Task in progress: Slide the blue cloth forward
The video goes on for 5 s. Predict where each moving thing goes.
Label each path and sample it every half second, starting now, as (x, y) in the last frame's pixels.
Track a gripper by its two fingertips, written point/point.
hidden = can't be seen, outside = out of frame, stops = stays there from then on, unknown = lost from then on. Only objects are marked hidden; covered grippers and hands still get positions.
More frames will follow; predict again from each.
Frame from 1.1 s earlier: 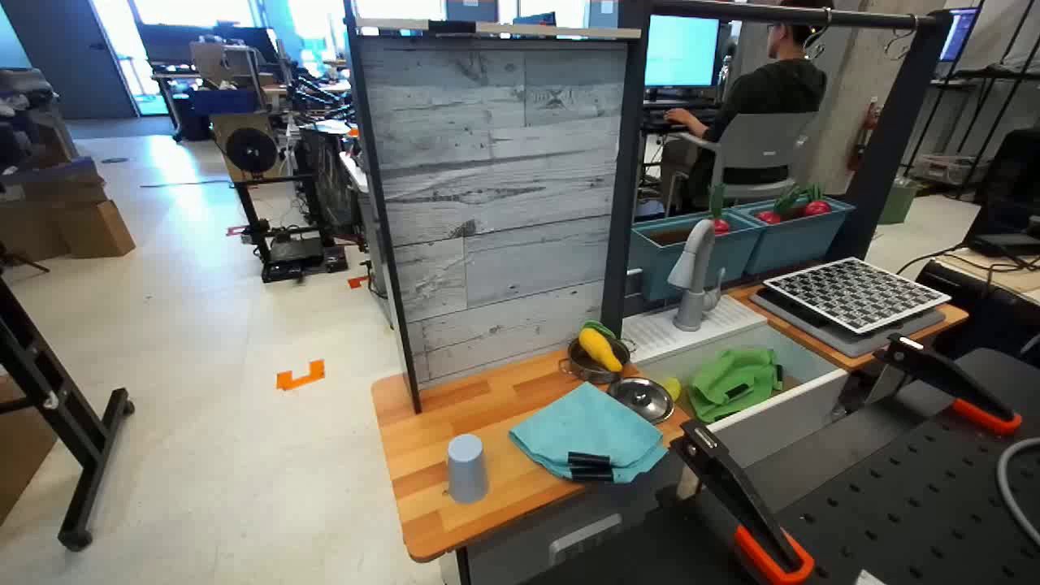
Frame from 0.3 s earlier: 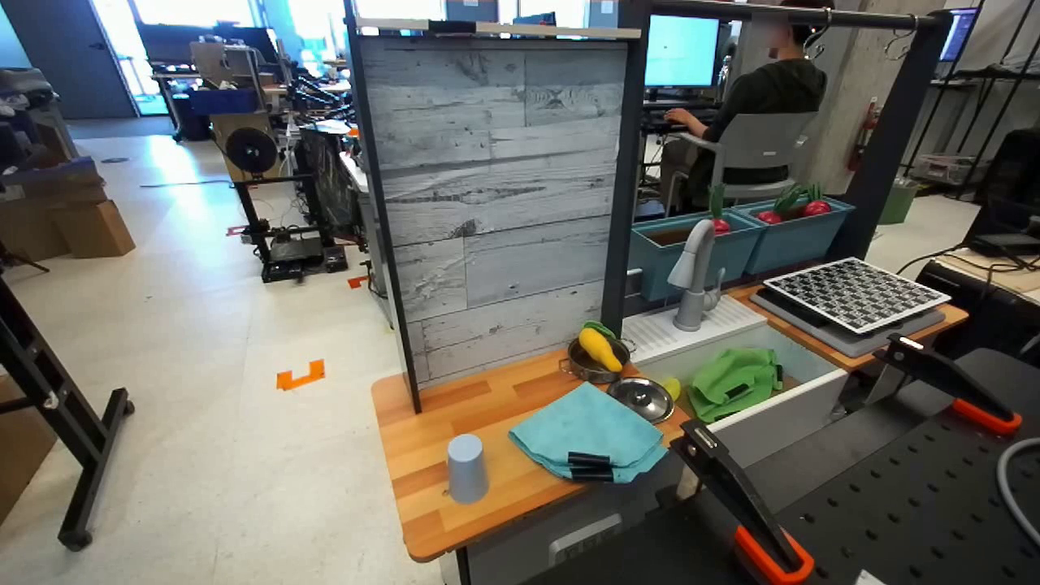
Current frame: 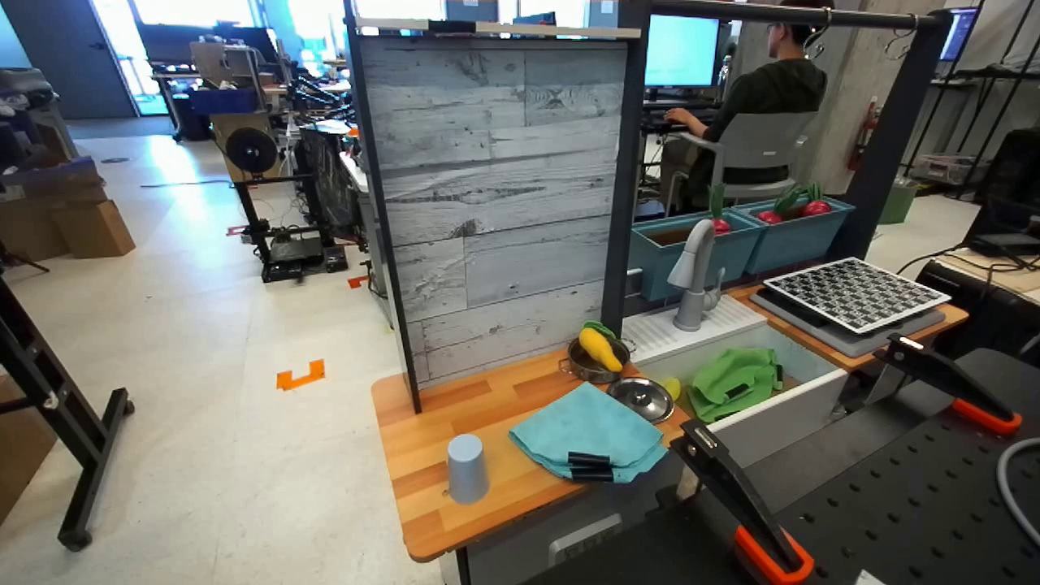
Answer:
gripper: outside (967, 73)/(891, 94) (817, 156)/(750, 184) (718, 232)/(662, 261) (700, 253)/(648, 283) (696, 257)/(644, 288) (666, 296)/(615, 328) (665, 354)/(617, 388) (635, 393)/(587, 426) (614, 401)/(566, 428) (590, 400)/(543, 428)

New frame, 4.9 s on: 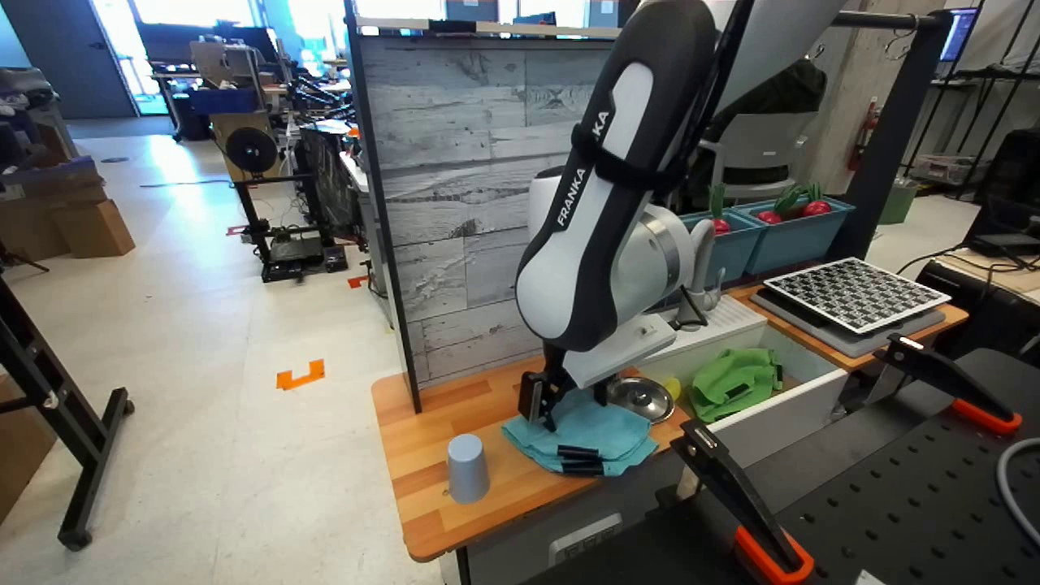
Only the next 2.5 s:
blue cloth with black tape: (580, 432) (548, 430) (525, 427) (513, 421) stops
gripper: (598, 402)/(551, 430) (564, 396)/(518, 427) (543, 391)/(498, 424) (530, 386)/(486, 419) (525, 384)/(481, 418) (549, 363)/(501, 395)

